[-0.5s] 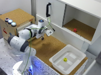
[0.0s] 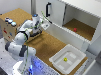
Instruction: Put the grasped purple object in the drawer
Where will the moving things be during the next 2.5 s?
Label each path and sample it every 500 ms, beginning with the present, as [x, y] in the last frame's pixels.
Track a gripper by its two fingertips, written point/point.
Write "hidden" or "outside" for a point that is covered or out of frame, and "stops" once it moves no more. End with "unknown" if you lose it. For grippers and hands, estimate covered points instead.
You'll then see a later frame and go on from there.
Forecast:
purple block: [41, 32] [36, 29] [31, 26] [29, 26] [30, 29] [30, 29]
gripper: [41, 29]/[39, 31] [36, 23]/[35, 25] [31, 22]/[30, 24] [29, 24]/[28, 25] [30, 26]/[29, 27] [31, 24]/[28, 27]

